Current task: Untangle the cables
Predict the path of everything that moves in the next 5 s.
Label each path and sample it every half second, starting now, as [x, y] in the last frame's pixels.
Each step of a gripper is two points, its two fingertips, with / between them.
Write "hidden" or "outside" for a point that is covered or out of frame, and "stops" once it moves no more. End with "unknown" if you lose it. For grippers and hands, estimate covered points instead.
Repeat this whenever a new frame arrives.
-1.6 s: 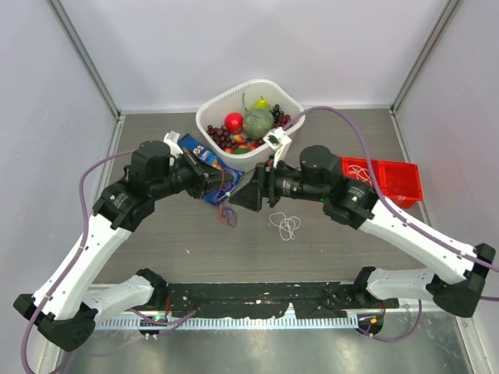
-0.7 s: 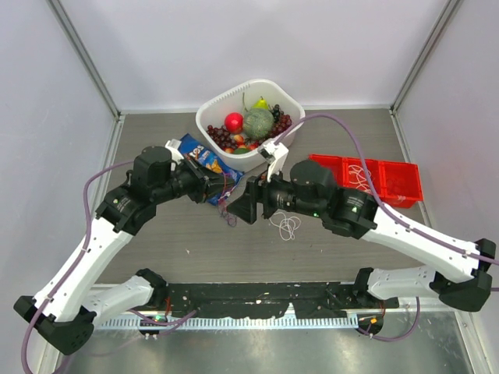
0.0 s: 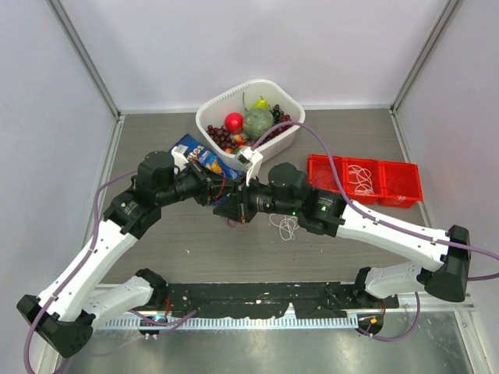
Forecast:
thin orange cable: [228, 199] hidden hidden hidden [394, 182] stops
white cable: [285, 225] [285, 225] [285, 225] [285, 225] [285, 225] [285, 225] [285, 225] [285, 225] [285, 225] [278, 222] [255, 213]
robot's left gripper: [240, 184]/[240, 184] [241, 190]/[245, 174] [233, 193]/[238, 176] [233, 193]/[238, 178] [240, 189]/[246, 173] [245, 185]/[251, 168] [243, 187]/[249, 171] [240, 192]/[245, 176] [238, 201]/[243, 186] [236, 203]/[241, 188] [234, 199]/[240, 186]
robot's right gripper: [215, 210]/[215, 210] [242, 197]/[242, 197] [330, 155]/[330, 155] [385, 164]/[385, 164] [396, 175]/[396, 175] [383, 173]/[383, 173] [383, 163]/[389, 168] [327, 148]/[340, 152] [284, 224]/[296, 223] [284, 232]/[288, 231] [264, 220]/[264, 220]

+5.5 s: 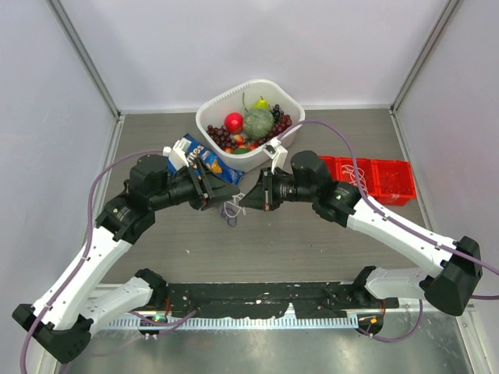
white cable: [235, 205] [227, 205] [227, 204] [229, 203] [234, 192] [256, 188] [277, 183] [288, 194] [289, 212] [283, 220] [272, 227]
robot's left gripper: [232, 195]/[238, 189] [210, 192]/[221, 192] [218, 201]/[224, 200] [221, 203]/[226, 201] [203, 195]/[203, 195] [173, 193]/[173, 193] [173, 196]/[173, 196] [198, 205]/[198, 205] [237, 232]/[237, 232] [245, 239]/[256, 236] [218, 229]/[232, 223]
robot's right gripper: [241, 203]/[241, 203] [232, 203]/[232, 203] [231, 202]/[231, 202] [230, 202]/[230, 202] [263, 181]/[263, 181] [325, 167]/[325, 167] [378, 163]/[378, 163] [407, 160]/[407, 160] [324, 189]/[324, 189] [320, 203]/[320, 203] [283, 214]/[283, 214]

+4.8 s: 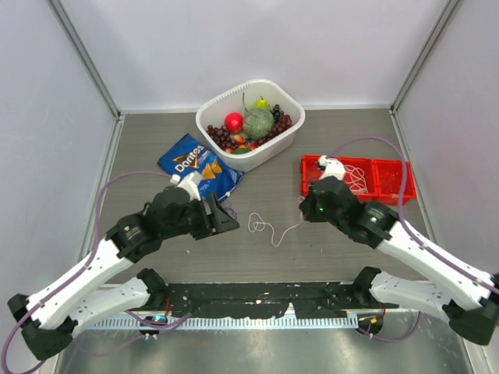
white cable: [275, 225] [264, 230] [263, 228] [275, 216] [304, 197] [329, 189] [354, 181] stops
robot's left gripper: [224, 229]/[238, 224] [217, 232]/[230, 226] [218, 233]/[232, 227] [217, 234]/[231, 228] [219, 234]/[234, 228] [215, 233]/[228, 226] [220, 232]/[235, 225] [223, 225]/[240, 220] [224, 225]/[240, 220] [221, 234]/[236, 227] [208, 238]/[220, 230]
robot's right gripper: [301, 207]/[301, 207] [263, 222]/[270, 221] [249, 224]/[268, 219] [269, 213]/[269, 213] [362, 152]/[362, 152] [370, 153]/[370, 153] [356, 172]/[356, 172] [349, 177]/[350, 178] [354, 166]/[363, 170] [287, 190]/[301, 189] [241, 225]/[255, 222]

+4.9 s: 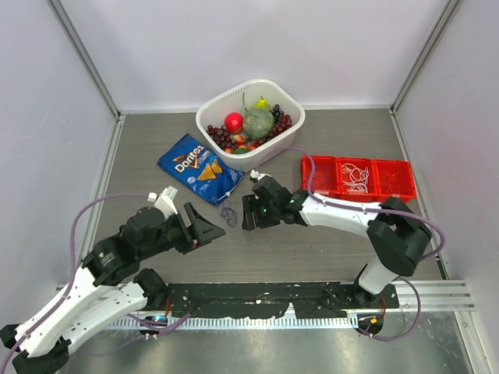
thin purple cable: [228, 215] [228, 215] [231, 221] [235, 231] [237, 234] [238, 227] [240, 215] [243, 200] [247, 186] [250, 186] [251, 189]
robot's left gripper: [212, 238]/[224, 230] [197, 241]/[207, 231] [196, 240]/[210, 230] [210, 231]/[221, 224] [230, 231]/[241, 226] [231, 234]/[241, 229] [234, 239]/[245, 232] [227, 247]/[236, 240] [224, 216]/[230, 213] [241, 196]/[246, 194] [253, 200]/[254, 199]
robot's right gripper: [244, 226]/[259, 223] [219, 217]/[229, 214] [231, 216]/[231, 216] [234, 233]/[234, 233] [237, 236]/[237, 236] [239, 231]/[239, 231] [235, 206]/[235, 206] [258, 173]/[258, 173] [254, 178]/[254, 178] [251, 177]/[251, 177] [249, 177]/[249, 177]

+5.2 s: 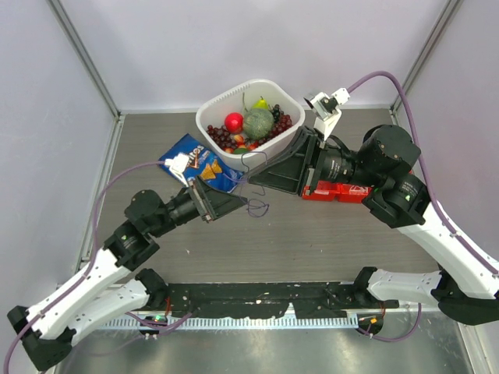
thin purple cable: [251, 188] [247, 188] [247, 186] [244, 185] [239, 183] [236, 186] [238, 192] [241, 203] [243, 201] stops
robot's left gripper: [242, 199]/[246, 198] [236, 200]/[241, 201] [241, 200]/[246, 204] [246, 197]/[252, 200] [231, 187]/[231, 187] [214, 208]/[214, 208] [230, 209]/[230, 209] [237, 205]/[237, 205] stops
robot's right gripper: [248, 176]/[248, 176] [245, 176]/[245, 176] [243, 175]/[243, 175] [240, 174]/[240, 174] [239, 171]/[239, 171] [243, 167]/[243, 167] [237, 176]/[237, 176] [239, 204]/[239, 204] [239, 200]/[241, 200] [240, 199]/[244, 198] [242, 198]/[247, 197]

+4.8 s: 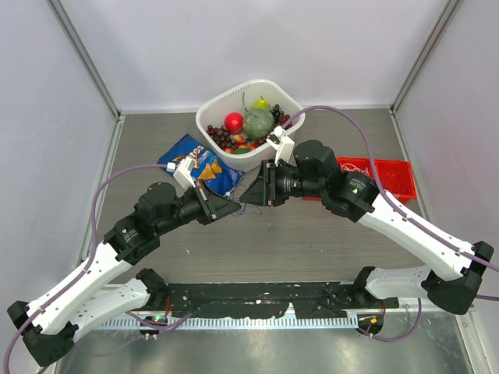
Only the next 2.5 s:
thin purple cable: [245, 200] [245, 200] [252, 194] [323, 171] [320, 176] [319, 180]
robot's left gripper: [240, 205]/[240, 205] [240, 205]/[240, 205] [228, 206]/[241, 200] [209, 206]/[222, 199] [211, 208]/[225, 200] [215, 209]/[230, 201]
robot's right gripper: [241, 199]/[245, 198] [242, 197]/[245, 196] [249, 187]/[249, 187] [338, 157]/[338, 157] [323, 167]/[323, 167] [323, 179]/[324, 179]

